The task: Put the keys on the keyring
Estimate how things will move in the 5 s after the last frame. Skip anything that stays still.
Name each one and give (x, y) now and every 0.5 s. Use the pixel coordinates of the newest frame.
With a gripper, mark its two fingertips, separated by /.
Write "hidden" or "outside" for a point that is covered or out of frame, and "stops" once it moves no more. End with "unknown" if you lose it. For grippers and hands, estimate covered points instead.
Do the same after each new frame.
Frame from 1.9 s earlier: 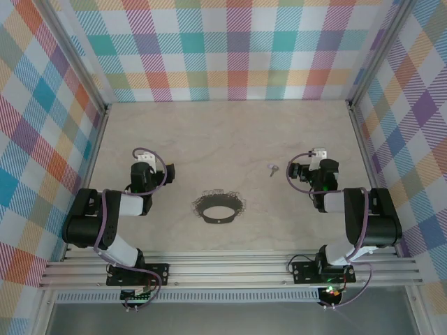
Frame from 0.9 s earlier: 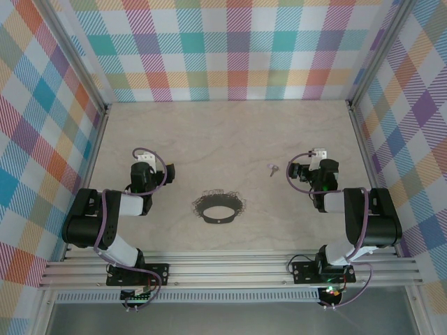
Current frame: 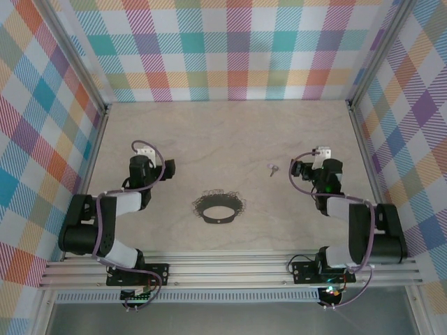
metal keyring holder with small rings: (219, 207) (219, 207) (219, 207) (219, 207) (219, 207) (219, 207) (220, 199) (215, 187) (212, 186) stops
robot's left gripper: (145, 161)/(168, 161) (144, 151)/(168, 147) (171, 158)/(193, 155) (186, 171)/(207, 164) (201, 190)/(221, 182) (209, 196)/(227, 187) (211, 189)/(229, 179) (201, 175)/(218, 165) (199, 167)/(217, 159) stops
robot's right gripper: (296, 159)/(320, 159) (305, 147)/(327, 154) (298, 155)/(318, 162) (277, 177)/(291, 186) (248, 204)/(260, 208) (241, 207)/(248, 209) (236, 197)/(239, 198) (232, 178)/(239, 180) (227, 185)/(237, 187) (225, 193)/(232, 194) (226, 192)/(233, 194)

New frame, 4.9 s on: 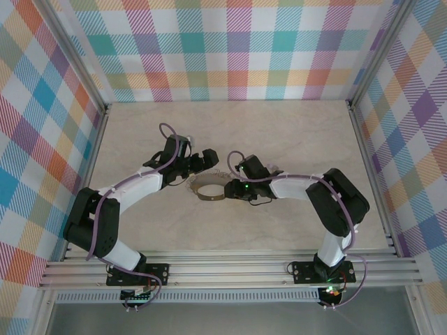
robot's right gripper: (226, 194)/(234, 195) (226, 185)/(234, 186) (230, 189)/(237, 190) (228, 188)/(236, 189) (228, 185)/(235, 186) (226, 186)/(232, 186) (226, 189)/(233, 189) (224, 185)/(231, 185) (223, 184)/(229, 185) stops

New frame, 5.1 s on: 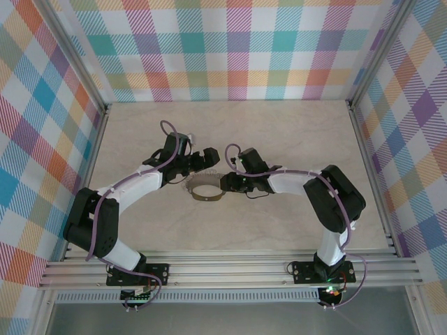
metal keyring holder with small rings: (207, 186) (207, 186) (207, 186) (207, 186) (207, 186) (207, 186) (208, 186) (208, 187) (208, 188) (209, 191) (208, 195)
robot's left gripper: (198, 165)/(217, 158) (196, 177)/(216, 174) (204, 193)/(217, 196) (215, 190)/(223, 194) (218, 189)/(226, 194) (221, 190)/(227, 193) (223, 189)/(228, 192) (224, 190)/(227, 192) (226, 191)/(226, 191) (227, 193)/(228, 194) (229, 194)/(229, 194)
robot's right gripper: (221, 186)/(227, 187) (232, 180)/(243, 182) (242, 199)/(255, 201) stops

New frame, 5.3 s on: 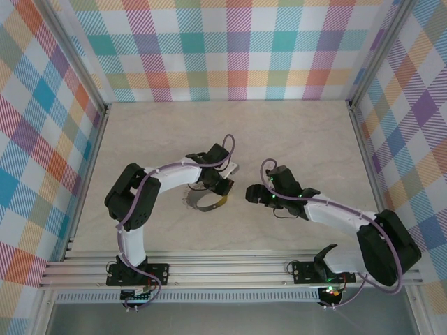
metal keyring holder with small rings: (207, 197) (219, 183) (246, 146) (243, 143) (241, 141) (238, 141) (241, 140) (244, 140) (242, 139) (239, 137) (238, 133)
robot's left gripper: (227, 191)/(227, 191) (232, 165)/(232, 165) (234, 138)/(234, 138) (236, 123)/(236, 124) (236, 119)/(236, 119) (237, 119)/(237, 119) (237, 121)/(237, 121) (237, 120)/(237, 120) (237, 120)/(237, 120) (231, 112)/(236, 116) (220, 100)/(227, 103)
robot's right gripper: (248, 194)/(263, 197) (253, 165)/(268, 170) (254, 136)/(264, 142) (248, 128)/(254, 131) (249, 122)/(253, 123) (248, 115)/(250, 115) (244, 114)/(245, 114) (241, 116)/(242, 116) (241, 116)/(241, 116) (243, 114)/(243, 114) (244, 107)/(244, 107)

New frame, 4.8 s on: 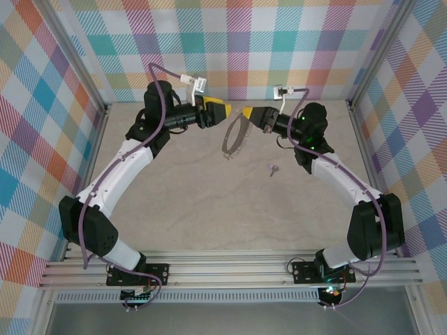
metal keyring holder with small rings: (237, 135) (240, 129) (239, 128) (239, 127) (240, 126) (241, 125) (240, 127) (237, 128) (237, 132) (236, 139) (239, 138)
robot's left gripper: (222, 102)/(229, 107) (224, 99)/(228, 99) (229, 98)/(231, 98) (237, 101)/(238, 101) (240, 103)/(241, 104) (240, 102)/(241, 103) (239, 101)/(240, 101) (240, 101)/(240, 101) (241, 111)/(241, 111) (238, 111)/(238, 111) (242, 112)/(242, 113)
robot's right gripper: (243, 110)/(243, 110) (246, 104)/(246, 104) (247, 99)/(247, 99) (248, 98)/(248, 98) (247, 98)/(247, 98) (246, 99)/(246, 99) (245, 99)/(245, 99) (244, 100)/(245, 100) (265, 103)/(267, 104) (261, 115)/(265, 114) (257, 118)/(260, 117)

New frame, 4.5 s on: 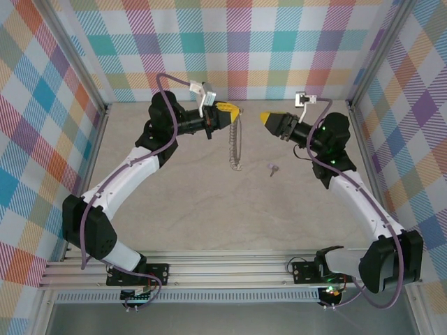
metal keyring holder with small rings: (236, 139) (239, 138) (242, 136) (245, 138) (241, 136) (240, 135) (246, 139) (247, 137) (237, 132) (242, 126) (251, 116)
robot's left gripper: (238, 111)/(238, 111) (242, 112)/(242, 112) (244, 116)/(244, 117) (245, 119)/(245, 119) (243, 111)/(243, 111) (243, 111)/(243, 111) (243, 112)/(243, 112) (243, 112)/(243, 112) (231, 93)/(236, 99) (224, 90)/(230, 93) (237, 93)/(240, 94)
robot's right gripper: (261, 114)/(265, 114) (257, 118)/(260, 117) (255, 117)/(257, 113) (251, 116)/(252, 114) (247, 117)/(248, 114) (248, 116)/(248, 113) (248, 112)/(248, 112) (245, 114)/(245, 114) (246, 110)/(246, 110) (248, 98)/(248, 98) (252, 89)/(252, 89)

